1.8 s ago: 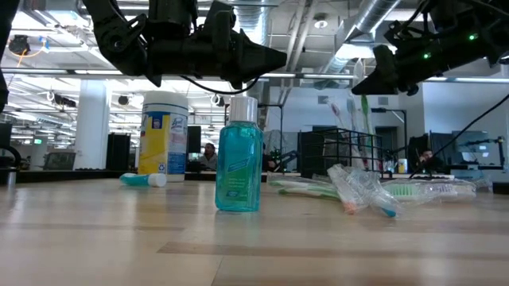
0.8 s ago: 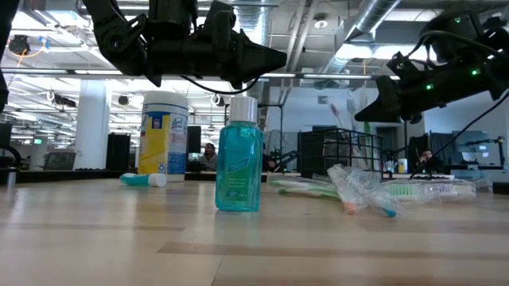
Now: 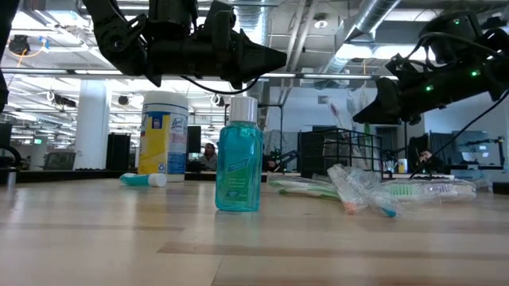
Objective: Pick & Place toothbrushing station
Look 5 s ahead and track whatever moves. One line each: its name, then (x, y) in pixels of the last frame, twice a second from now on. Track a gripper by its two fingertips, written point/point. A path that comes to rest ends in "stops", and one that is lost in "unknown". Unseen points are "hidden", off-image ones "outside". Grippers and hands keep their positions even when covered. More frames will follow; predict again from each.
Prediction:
robot's right gripper: (352, 120)/(356, 122) (346, 111)/(353, 114) (344, 107)/(349, 109) (347, 109)/(354, 110) (362, 102)/(366, 105) (376, 94)/(376, 100) (389, 103)/(385, 109) (422, 138)/(415, 145) (460, 163)/(451, 170) (469, 166)/(460, 173) (482, 174)/(473, 181)

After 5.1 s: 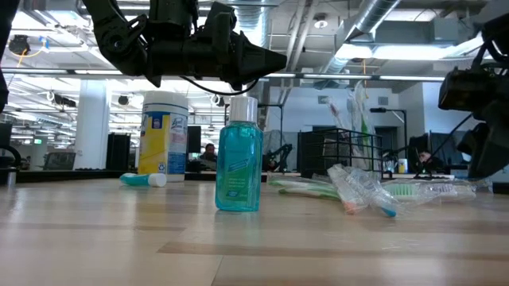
orange wrapped toothbrush: (429, 188) (429, 188) (425, 187) (411, 168) (386, 128) (364, 97) (330, 66) (317, 64) (305, 58) (299, 56) (297, 55)
robot's left gripper: (286, 64)/(287, 60) (286, 64)/(287, 60) (286, 64)/(287, 60) (286, 64)/(287, 60) (286, 64)/(287, 60) (287, 57)/(288, 53) (290, 33)/(290, 29) (300, 13)/(301, 11) (300, 16)/(303, 10) (301, 34)/(306, 24) (310, 24)/(314, 12)
robot's right gripper: (482, 175)/(474, 182) (486, 191)/(478, 197) (477, 203)/(476, 203) (467, 163)/(467, 163) (430, 72)/(430, 72) (388, 43)/(388, 43) (357, 10)/(357, 10) (344, 12)/(344, 12) (332, 2)/(332, 2) outside outside

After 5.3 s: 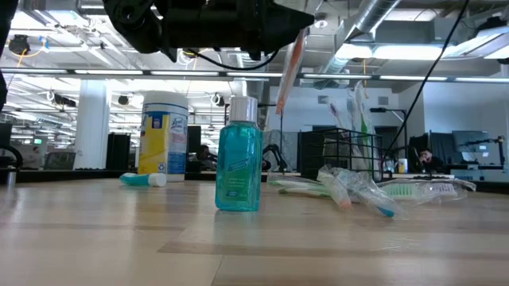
orange wrapped toothbrush: (296, 53) (291, 53) (290, 54) (287, 58) (284, 55) (282, 45) (298, 50) (310, 60) (315, 74) (324, 91) (327, 99)
robot's left gripper: (310, 29)/(314, 19) (311, 26)/(313, 20) (312, 24)/(312, 23) (310, 31)/(310, 31) (303, 28)/(303, 27) (296, 9)/(296, 8) (306, 20)/(306, 20) (320, 34)/(320, 33) (321, 31)/(321, 30) (334, 62)/(334, 61) (335, 70)/(335, 69)
robot's right gripper: outside (319, 1)/(319, 1) (320, 1)/(320, 1) (325, 14)/(325, 14) (342, 21)/(342, 21) (349, 17)/(347, 23) (365, 9)/(362, 14) (402, 40)/(399, 41) (408, 54)/(407, 57) (403, 59)/(403, 61) (398, 62)/(398, 64)

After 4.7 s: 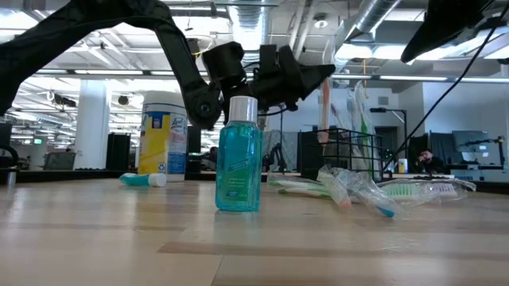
orange wrapped toothbrush: (326, 95) (327, 101) (328, 107) (321, 117) (313, 126) stops
robot's left gripper: (334, 69)/(334, 68) (337, 80)/(338, 77) (338, 83)/(339, 81) (323, 100)/(325, 96) (323, 102)/(325, 95) (289, 83)/(290, 77) (274, 87)/(273, 81) (275, 87)/(272, 81) (274, 91)/(272, 85) stops
robot's right gripper: (402, 59)/(402, 61) (397, 68)/(397, 68) (396, 70)/(397, 70) (397, 70)/(397, 71) (396, 70)/(397, 70) (396, 70)/(397, 70) (404, 91)/(403, 91) (440, 139)/(436, 138) (454, 143)/(450, 143) (464, 179)/(458, 176) (464, 195)/(457, 190)

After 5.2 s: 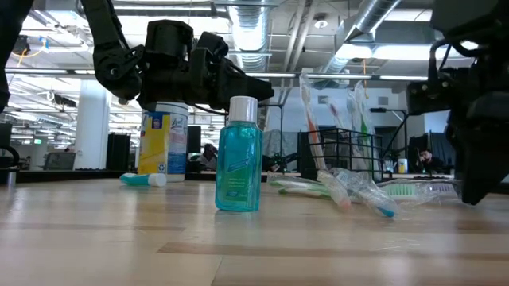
purple wrapped toothbrush: (408, 191) (403, 185) (397, 180) (385, 151) (370, 121) (355, 92) (343, 79) (338, 74) (337, 72) stops
robot's left gripper: (274, 93)/(271, 88) (274, 94)/(271, 89) (274, 94)/(271, 89) (274, 78)/(271, 73) (274, 37)/(269, 28) (282, 22)/(277, 12) (323, 42)/(324, 33) (343, 41)/(344, 30) (350, 38)/(354, 30) (361, 50)/(366, 43) (365, 44)/(369, 37)
robot's right gripper: (467, 204)/(459, 200) (461, 203)/(458, 201) (454, 188)/(454, 188) (449, 130)/(449, 130) (406, 73)/(406, 73) (382, 47)/(382, 47) (374, 27)/(374, 27) (374, 27)/(374, 27) (372, 26)/(372, 26) stops

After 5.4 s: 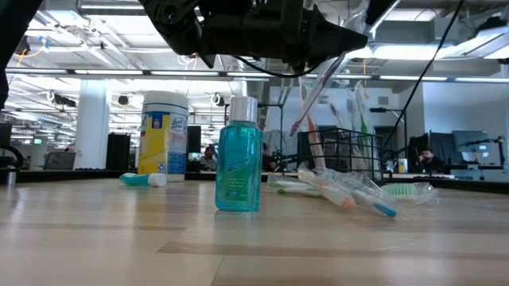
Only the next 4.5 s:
purple wrapped toothbrush: (332, 70) (330, 69) (325, 64) (279, 38) (267, 37) (269, 40) (289, 56) (300, 65) (309, 73) (311, 77)
robot's left gripper: (367, 40)/(367, 39) (367, 37)/(367, 36) (364, 30)/(364, 30) outside outside outside (306, 24)/(306, 24) (317, 39)/(317, 39) (322, 42)/(322, 42) (323, 44)/(323, 44)
robot's right gripper: (369, 25)/(369, 25) (369, 25)/(369, 25) (380, 26)/(375, 34) (368, 28)/(365, 34) (364, 39)/(363, 43) (364, 74)/(365, 75) (382, 105)/(384, 103) (383, 98)/(386, 97) (380, 96)/(383, 95) (377, 94)/(381, 93)

